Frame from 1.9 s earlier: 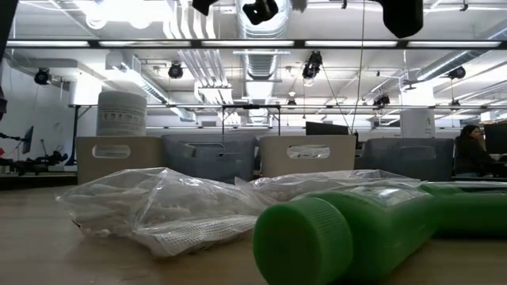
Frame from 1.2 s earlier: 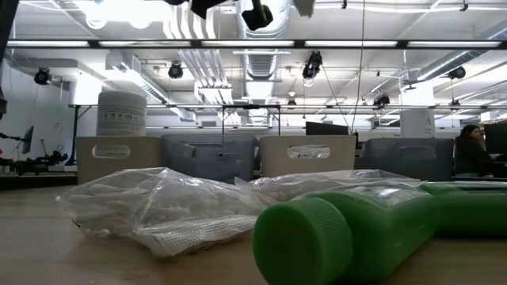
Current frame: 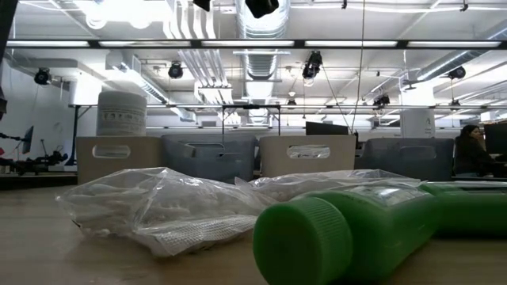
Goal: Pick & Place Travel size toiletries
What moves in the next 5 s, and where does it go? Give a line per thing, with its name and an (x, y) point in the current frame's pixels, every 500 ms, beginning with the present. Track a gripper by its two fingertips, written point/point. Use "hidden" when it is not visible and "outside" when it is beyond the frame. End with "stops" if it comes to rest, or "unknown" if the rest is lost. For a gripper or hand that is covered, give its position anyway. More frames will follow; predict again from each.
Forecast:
clear plastic vanity kit packet: hidden hidden hidden (300, 14) (291, 58) (306, 108) (310, 138) (307, 155) stops
robot's left gripper: outside outside outside (220, 2)/outside (198, 9)/outside (182, 32)/outside (168, 46)/(161, 13) (169, 48)/(162, 15) (167, 49)/(159, 16) (159, 41)/(142, 6) (123, 65)/(91, 26)
robot's right gripper: outside outside outside outside (292, 76)/(294, 78) (302, 101)/(303, 103) (312, 139)/(313, 140) (303, 147)/(302, 148) (307, 119)/(310, 121) (344, 69)/(345, 80) (450, 77)/(422, 98)

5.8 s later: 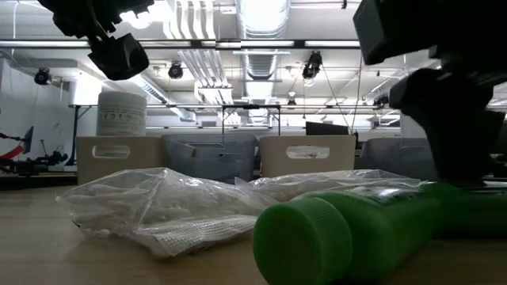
green travel-size bottle: (469, 210) (470, 189) (432, 139) (369, 69) (305, 0) (254, 0) (245, 0) (247, 0) (222, 25) (190, 56) (158, 86)
robot's left gripper: (125, 67)/(95, 28) (123, 67)/(95, 27) (160, 60)/(129, 44) outside outside outside outside outside outside (267, 27)/(262, 34) (158, 71)/(162, 75)
robot's right gripper: outside/(460, 205) outside (442, 82)/(431, 95) outside/(312, 5) outside/(310, 2) outside outside outside outside outside outside/(352, 6)

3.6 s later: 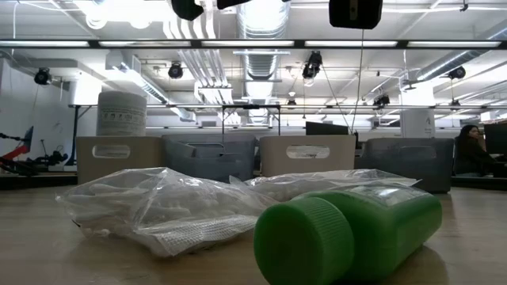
green travel-size bottle: (247, 0) (215, 31) (184, 62) (152, 93) hidden hidden hidden hidden hidden hidden hidden
robot's left gripper: outside outside (249, 40)/(245, 47) (143, 84)/(148, 85) (129, 126)/(139, 122) (124, 130)/(146, 120) (156, 69)/(132, 53) (167, 101)/(117, 112) (170, 123)/(96, 149) (122, 87)/(73, 79) (80, 45)/(39, 29)
robot's right gripper: outside outside outside outside/(350, 8) outside/(348, 14) outside/(349, 14) outside/(377, 29) outside/(413, 39) outside/(438, 39) outside/(470, 65) outside/(353, 134)

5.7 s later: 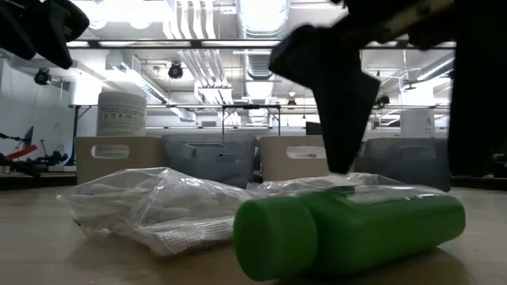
green travel-size bottle: (349, 230) (349, 230) (356, 115) (364, 0) hidden hidden hidden hidden hidden hidden (212, 31)
robot's left gripper: (68, 62)/(32, 51) (77, 67)/(49, 58) (78, 61)/(50, 48) (110, 24)/(86, 15) outside outside outside outside outside outside (223, 6)/(217, 16)
robot's right gripper: (458, 178)/(346, 176) (486, 273)/(349, 233) (497, 255)/(419, 241) outside/(357, 20) outside outside outside outside outside outside outside

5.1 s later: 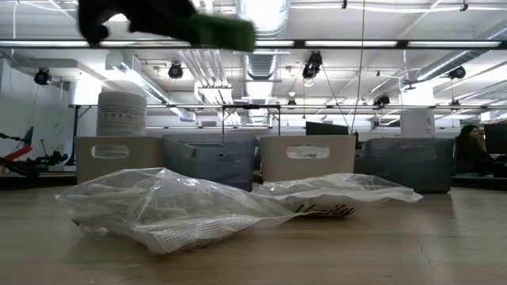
green travel-size bottle: (212, 31) (110, 116) hidden hidden hidden hidden hidden hidden hidden hidden hidden
clear plastic vanity kit packet: (165, 210) (165, 210) (165, 210) (165, 210) (165, 210) (165, 210) (165, 210) (165, 210) (150, 206) (83, 217) (67, 220)
clear plastic vanity kit packet: (333, 195) (333, 195) (333, 195) (333, 195) (333, 195) (333, 195) (333, 195) (333, 195) (323, 192) (320, 195) (320, 196)
robot's left gripper: (210, 25)/(203, 33) (107, 105)/(98, 106) (137, 122)/(128, 121) (148, 147)/(136, 147) (164, 134)/(149, 140) (143, 143)/(131, 143) (170, 66)/(153, 55) (210, 94)/(145, 82) (194, 195)/(142, 182) (109, 149)/(81, 127) (140, 157)/(111, 139)
robot's right gripper: outside outside outside/(347, 1) outside/(348, 4) outside outside/(355, 2) outside/(368, 5) outside/(405, 21) outside/(425, 4) outside/(422, 9) outside/(425, 19)

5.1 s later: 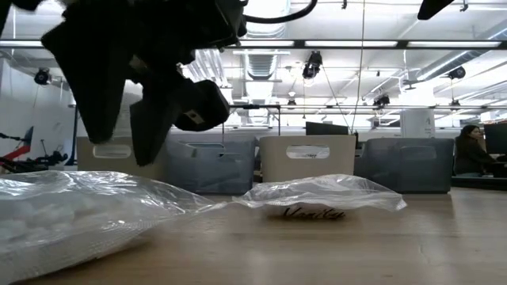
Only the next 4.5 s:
clear plastic vanity kit packet: (67, 220) (62, 216) (99, 156) (203, 89) hidden hidden hidden hidden (288, 2) (296, 86)
robot's left gripper: (142, 160)/(105, 140) (120, 207)/(51, 186) (76, 206)/(73, 205) (205, 68)/(205, 68) outside outside outside outside outside (195, 38)/(196, 17)
robot's right gripper: outside/(425, 18) outside/(424, 18) outside/(423, 14) outside outside outside outside outside outside (305, 89)/(308, 91)

